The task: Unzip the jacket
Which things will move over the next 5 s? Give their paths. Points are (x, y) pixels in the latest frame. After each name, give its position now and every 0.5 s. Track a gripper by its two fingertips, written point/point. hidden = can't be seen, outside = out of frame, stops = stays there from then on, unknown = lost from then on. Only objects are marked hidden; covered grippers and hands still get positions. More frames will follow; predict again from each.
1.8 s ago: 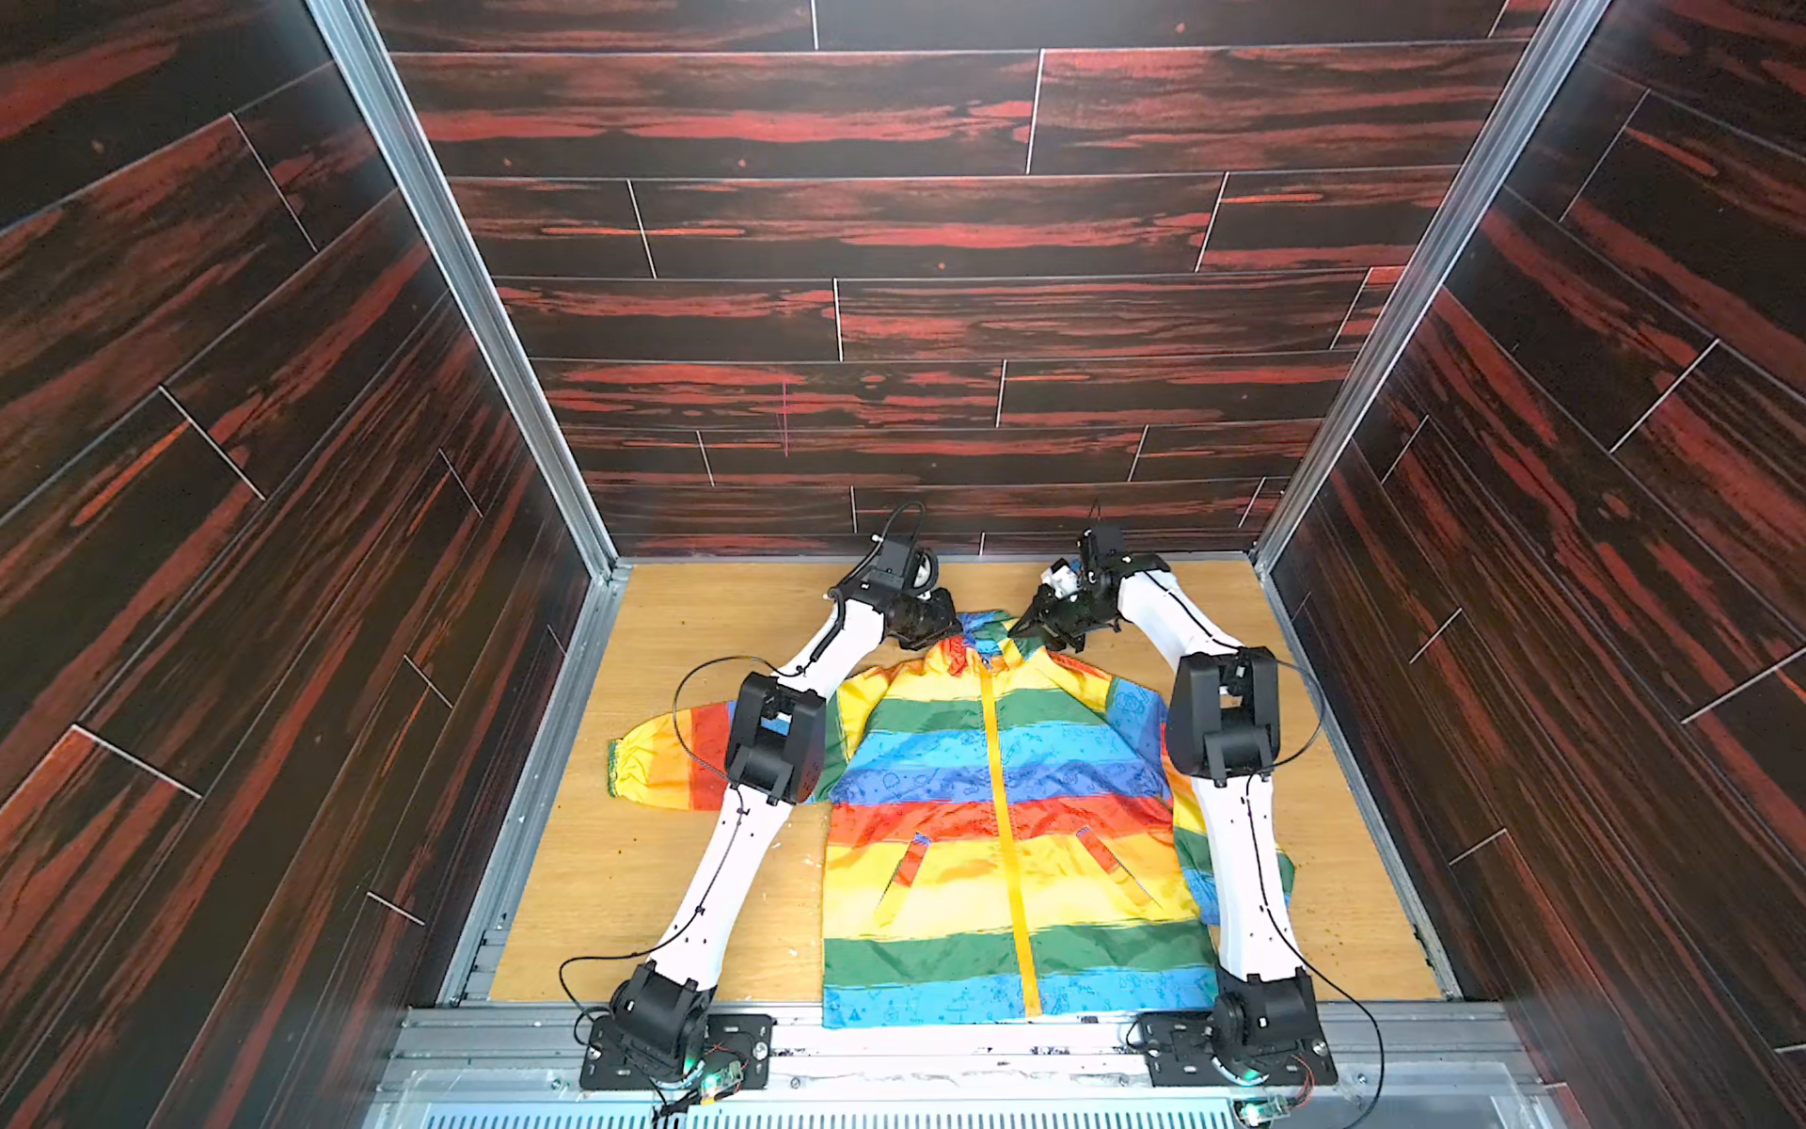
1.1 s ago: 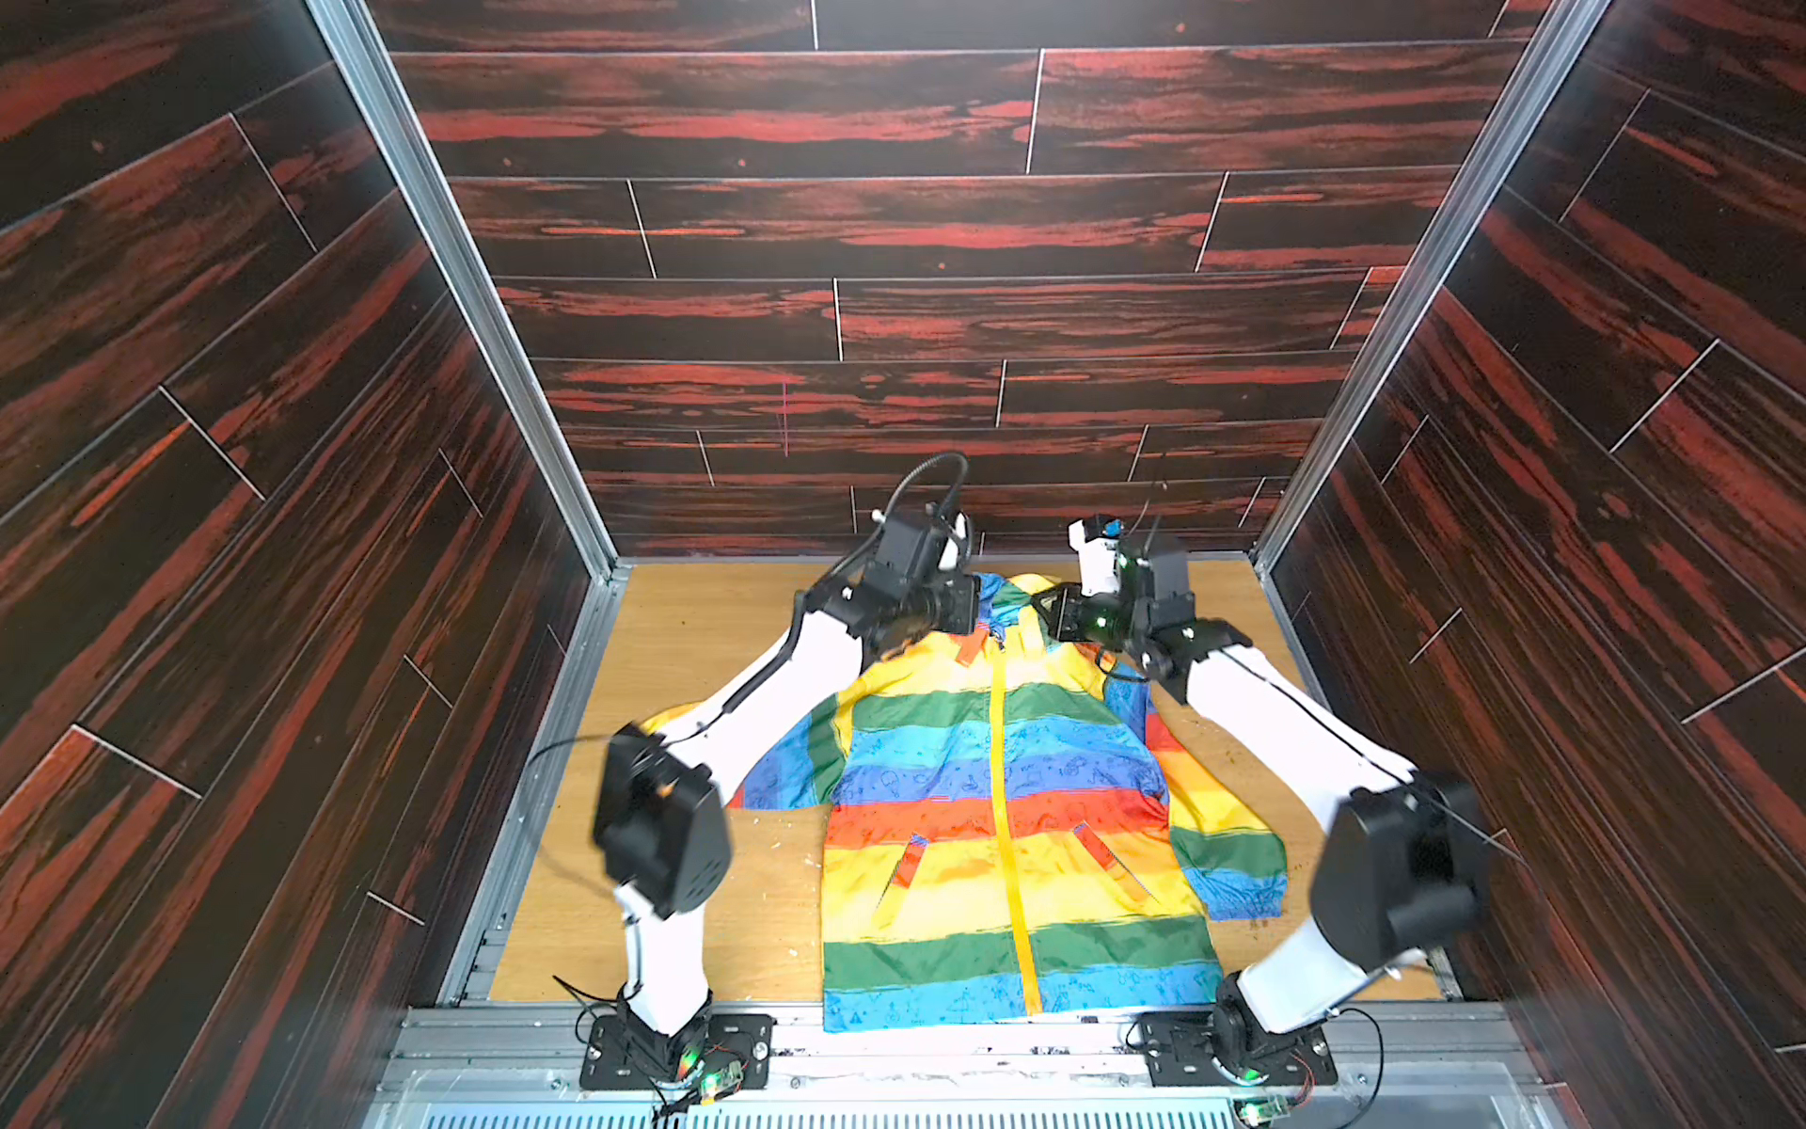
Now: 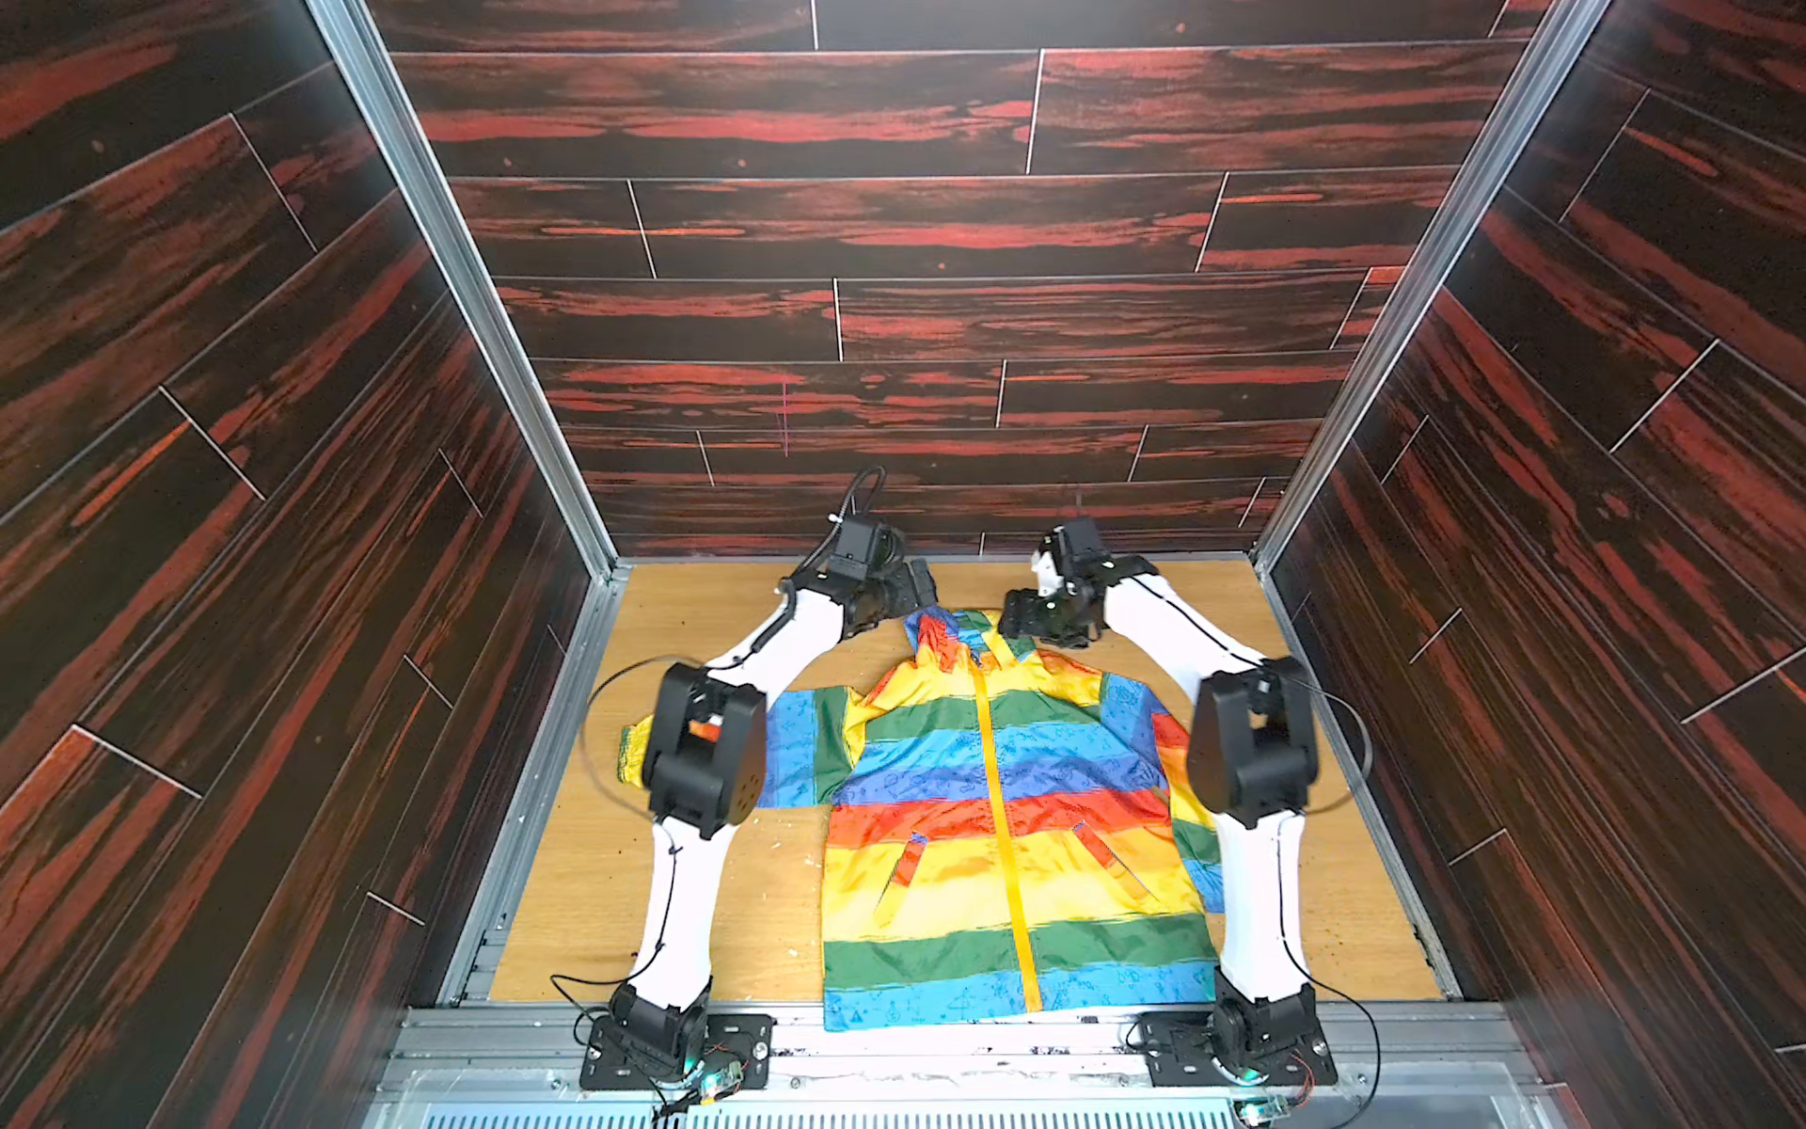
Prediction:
rainbow striped hooded jacket: (990, 821) (990, 821) (990, 820) (990, 824) (992, 842) (993, 861) (993, 861) (992, 858) (990, 844) (988, 821) (988, 810)
robot's left gripper: (881, 607)/(935, 587) (909, 647)/(950, 611) (929, 640)/(958, 600) (961, 609)/(962, 609) (971, 773)/(1022, 825) (955, 733)/(1016, 759) (988, 798)/(1031, 814) (1008, 787)/(1009, 788) (962, 632)/(963, 633) (854, 524)/(900, 546) (801, 617)/(865, 626)
robot's right gripper: (1001, 621)/(1047, 627) (997, 621)/(1043, 626) (996, 624)/(1037, 630) (1089, 606)/(1118, 619) (1176, 623)/(1204, 644) (1105, 675)/(1141, 691) (1106, 710)/(1142, 723) (1119, 712)/(1151, 725) (1122, 704)/(1153, 717) (1110, 696)/(1142, 709) (1077, 666)/(1113, 676)

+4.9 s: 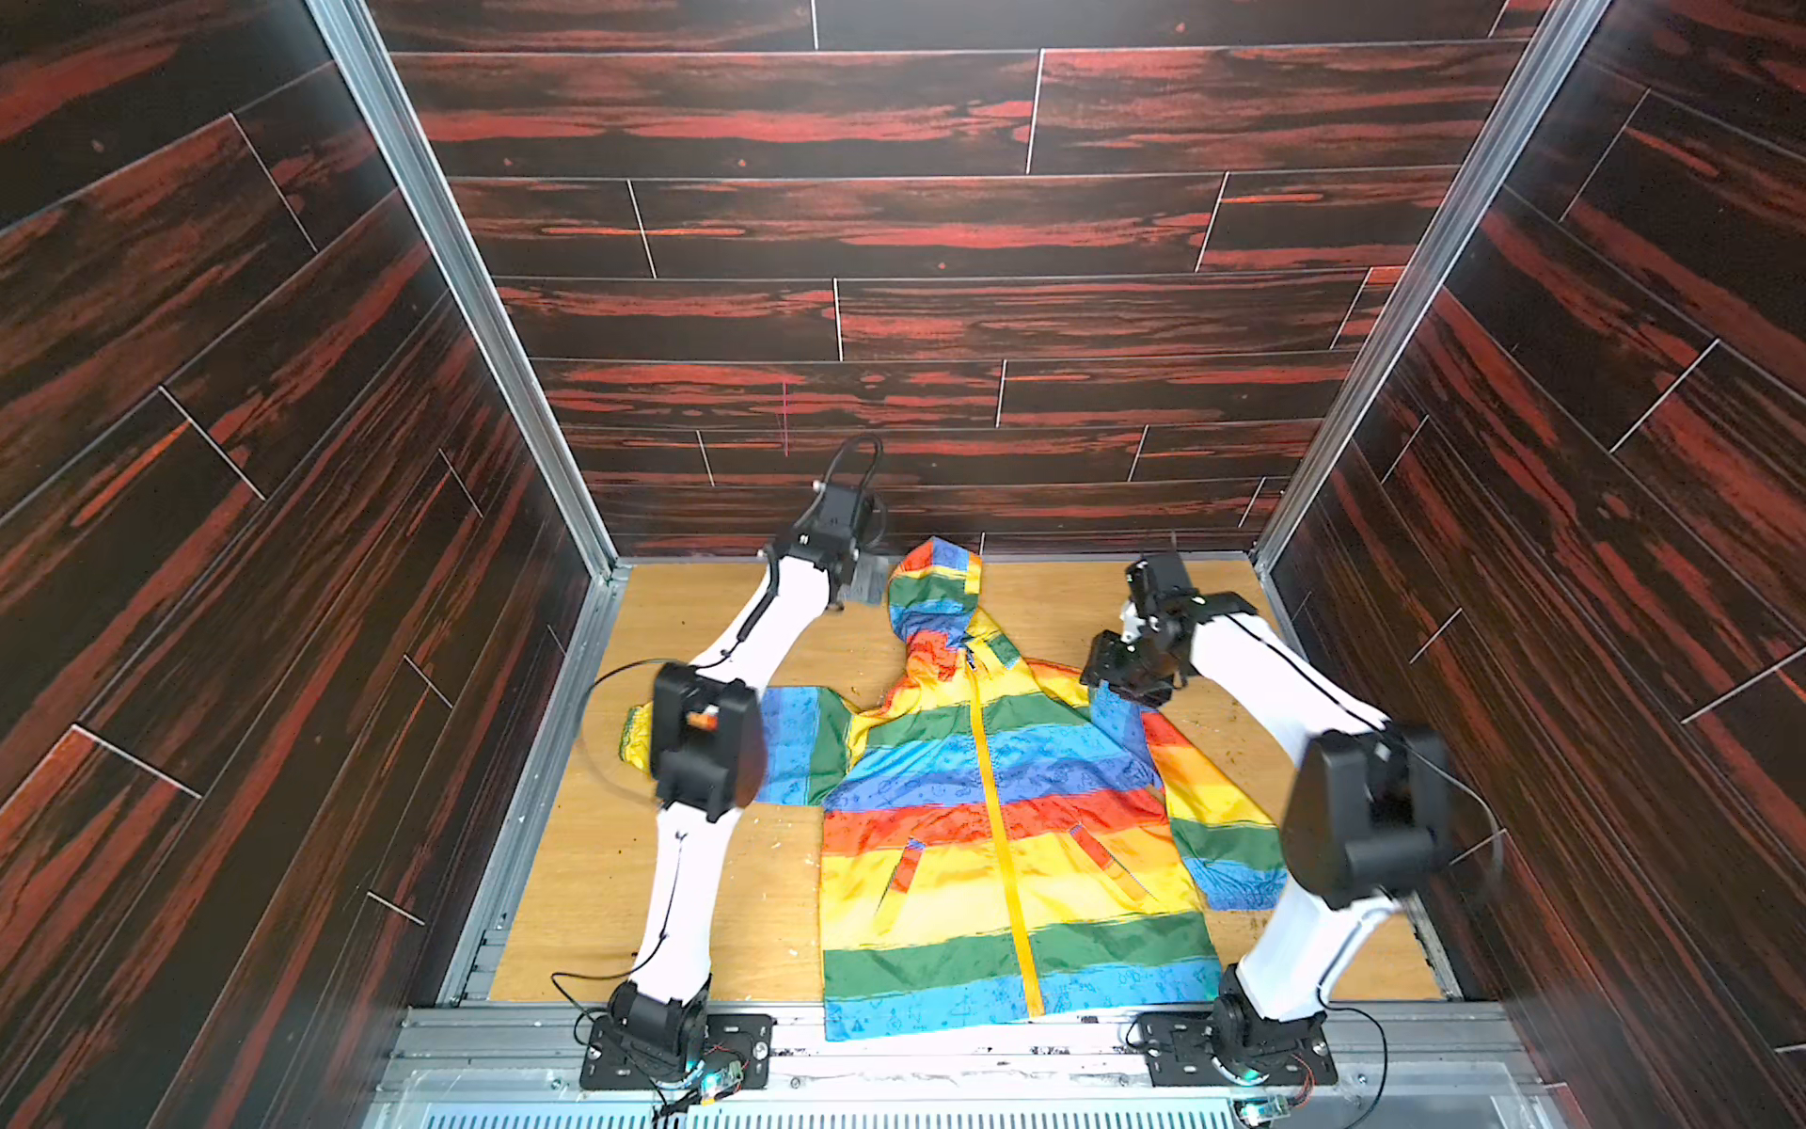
robot's left gripper: (809, 570)/(869, 583) (746, 684)/(810, 685) (755, 713)/(812, 711) (759, 732)/(759, 732) (735, 730)/(771, 724) (900, 570)/(940, 570) (963, 625)/(999, 625) (979, 622)/(979, 622) (948, 630)/(948, 630) (895, 620)/(938, 605) (948, 607)/(979, 605)
robot's right gripper: (1086, 675)/(1122, 687) (1063, 652)/(1105, 655) (1059, 666)/(1092, 666) (1097, 673)/(1098, 673) (1130, 683)/(1146, 689) (1092, 621)/(1114, 633) (1067, 633)/(1089, 647) (1059, 647)/(1079, 660) (1067, 655)/(1067, 655) (1060, 647)/(1087, 663) (1049, 643)/(1061, 650)

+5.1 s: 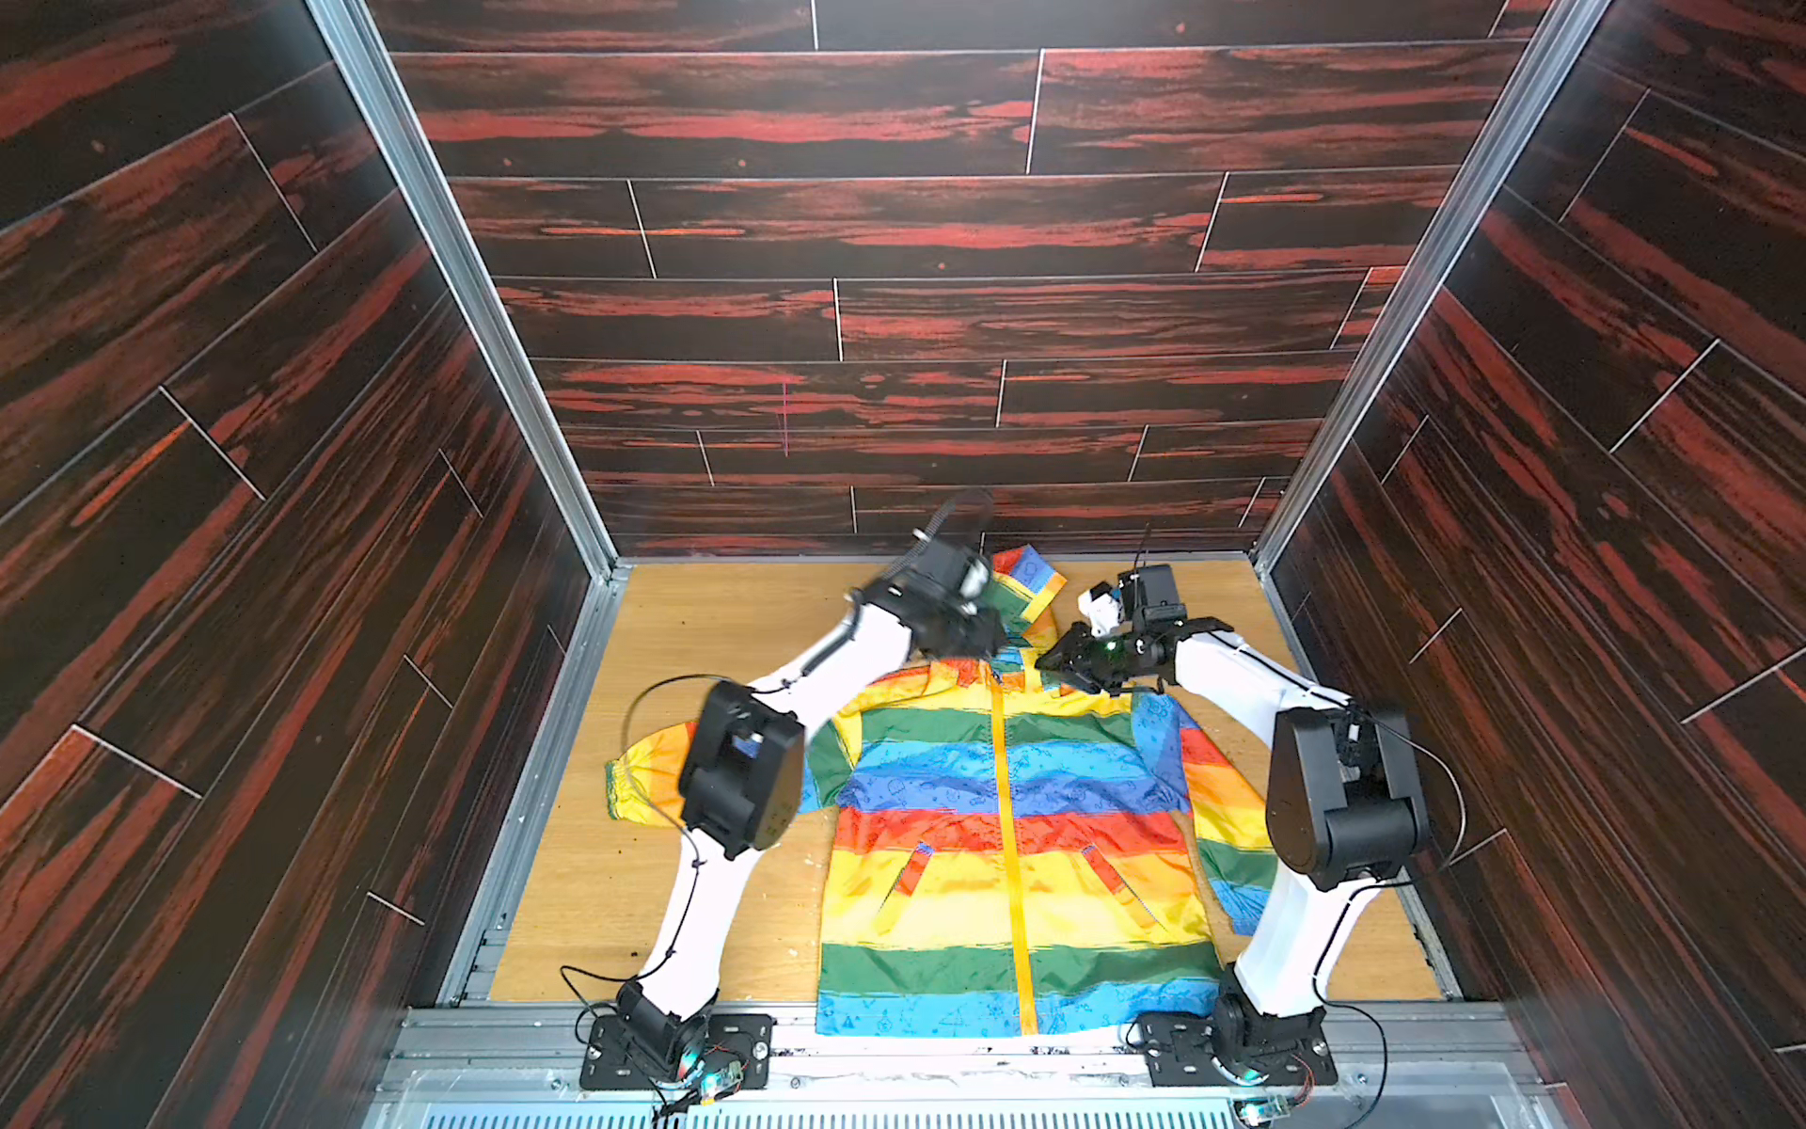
robot's left gripper: (973, 640)/(1002, 640) (956, 677)/(987, 677) (970, 668)/(997, 667) (955, 668)/(990, 672) (990, 681)/(1025, 689) (977, 676)/(1011, 683) (978, 674)/(1011, 681) (964, 671)/(996, 678) (952, 661)/(986, 668) stops
robot's right gripper: (1039, 659)/(1049, 665) (1031, 674)/(1041, 681) (1035, 677)/(1045, 684) (1165, 738)/(1200, 765) (1191, 834)/(1231, 862) (1195, 864)/(1234, 887) (1217, 863)/(1250, 882) (1246, 833)/(1246, 833) (1341, 784)/(1341, 785) (1389, 749)/(1412, 763) (1217, 717)/(1234, 724)

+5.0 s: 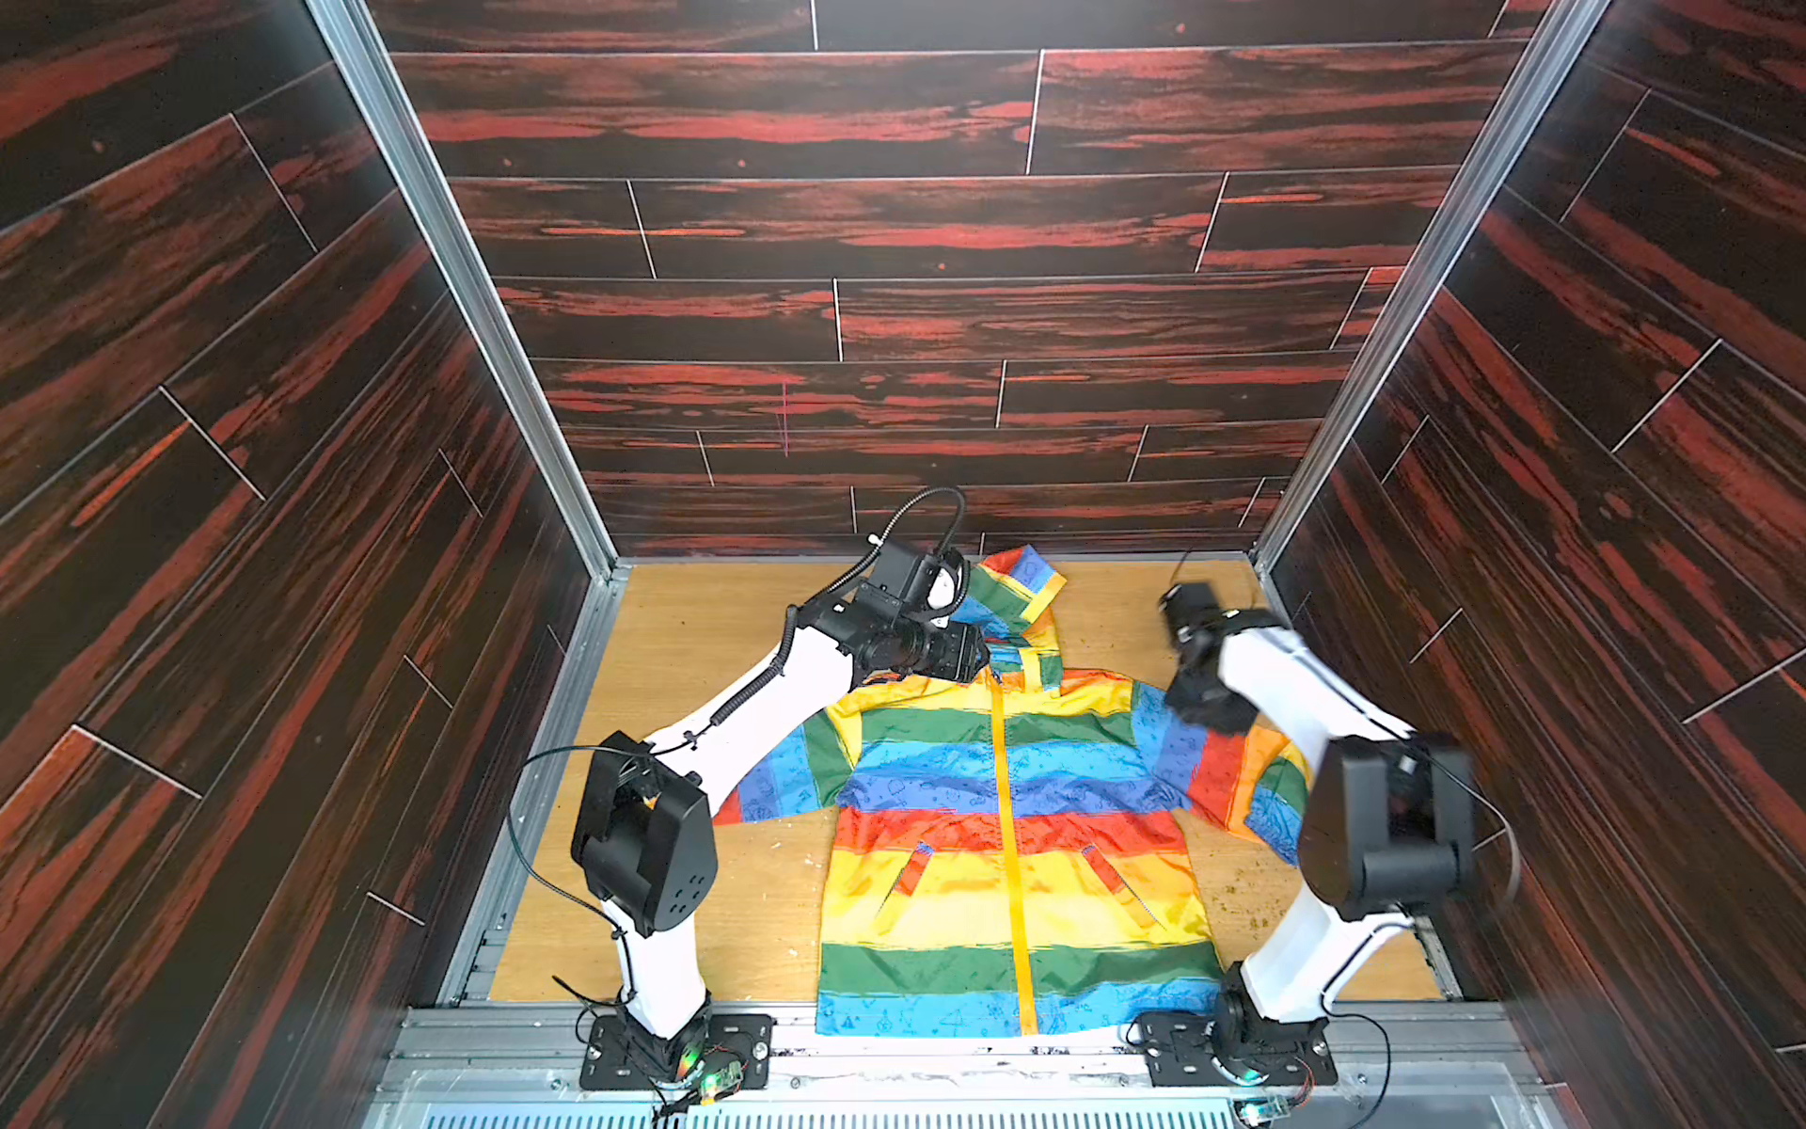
robot's left gripper: (952, 653)/(987, 658) (991, 670)/(1031, 688) (1012, 662)/(1067, 688) (1019, 656)/(1073, 679) (1021, 656)/(1075, 678) (1020, 656)/(1074, 679) (1013, 658)/(1066, 681) (987, 651)/(1042, 668) (957, 669)/(999, 667) (972, 671)/(1003, 668) (977, 675)/(1001, 672)
robot's right gripper: (1217, 717)/(1234, 724) (1242, 794)/(1291, 818) (1239, 792)/(1282, 814) (1246, 794)/(1282, 813) (1259, 804)/(1282, 817) (1281, 817)/(1287, 820) (1379, 792)/(1404, 810) (1366, 759)/(1408, 786) (1137, 648)/(1166, 667) (1121, 670)/(1146, 688) (1120, 670)/(1144, 688)

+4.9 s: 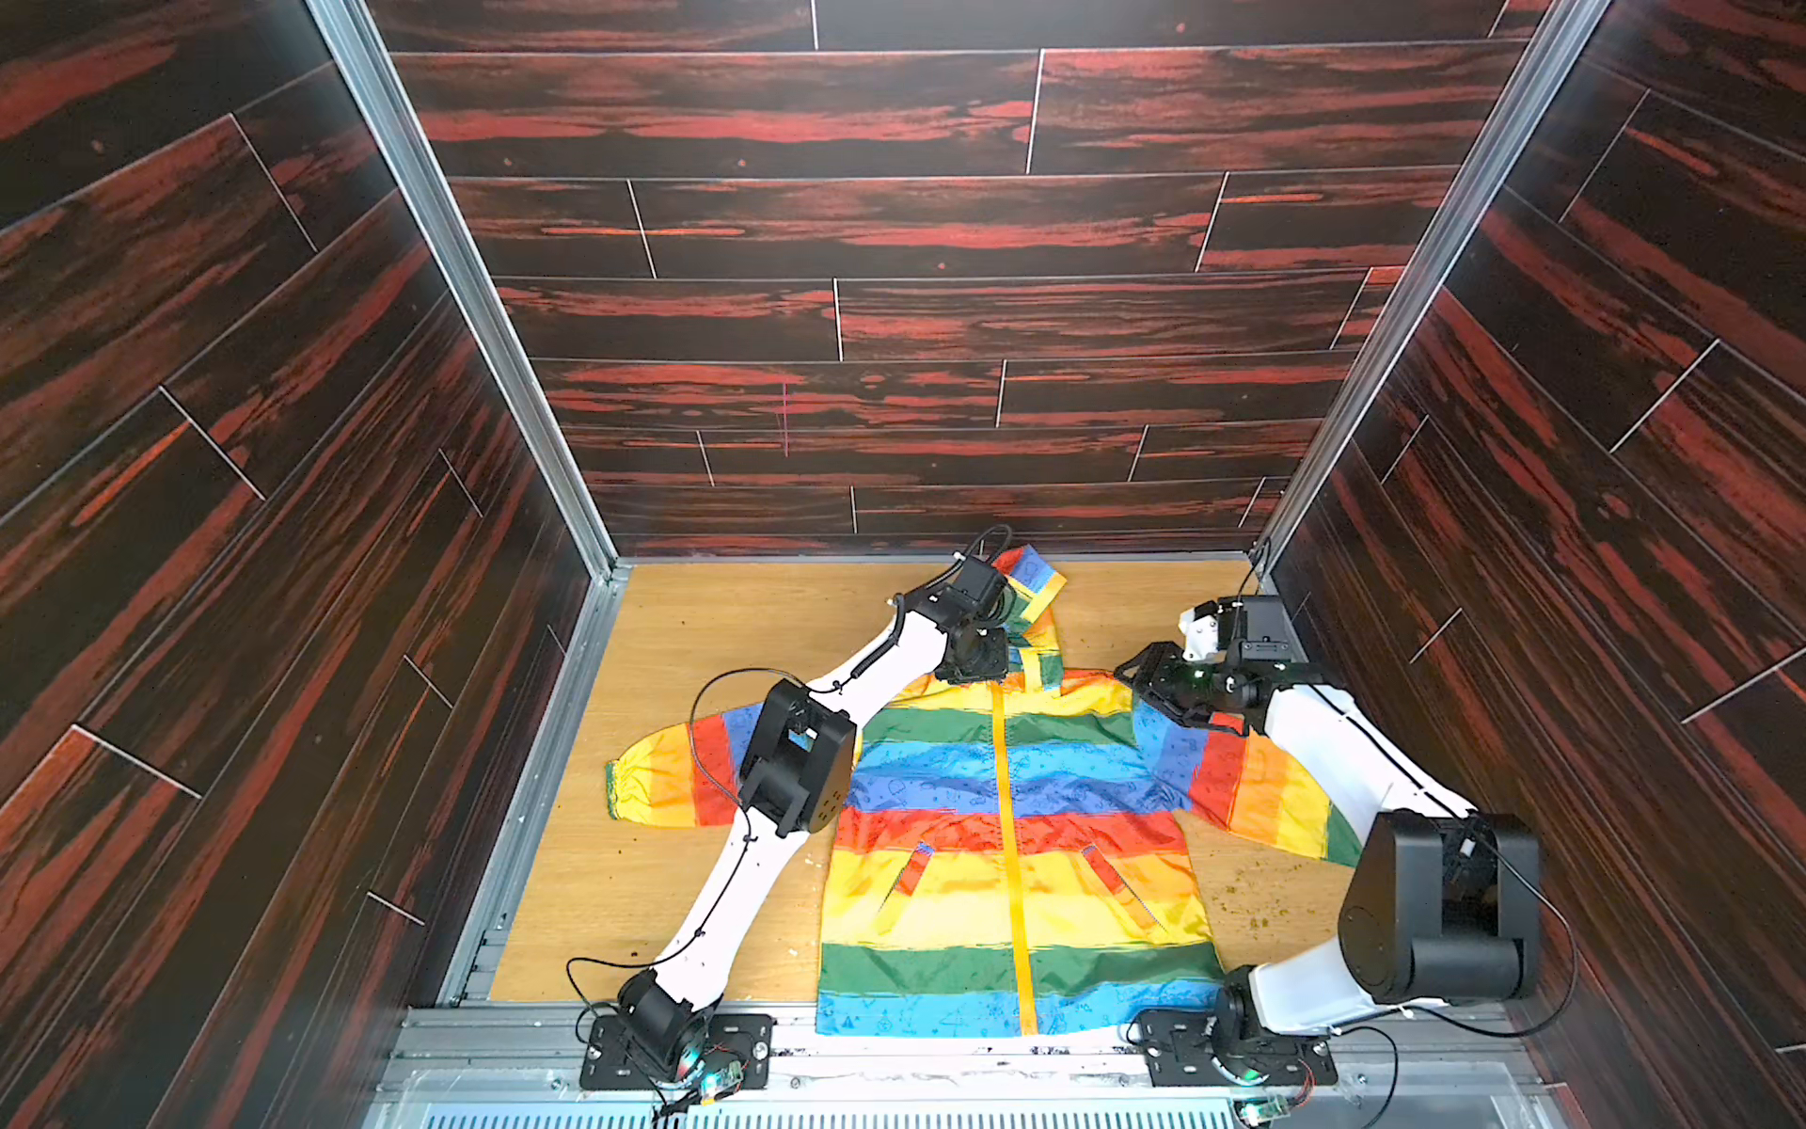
robot's left gripper: (977, 674)/(1001, 671) (979, 684)/(997, 682) (983, 680)/(997, 676) (993, 678)/(993, 678) (1010, 648)/(1010, 648) stops
robot's right gripper: (1120, 670)/(1144, 688) (1118, 671)/(1142, 688) (1110, 676)/(1132, 692) (1105, 677)/(1128, 694) (1101, 628)/(1121, 638) (1071, 640)/(1085, 647) (1049, 657)/(1056, 661) (1031, 654)/(1035, 656) stops

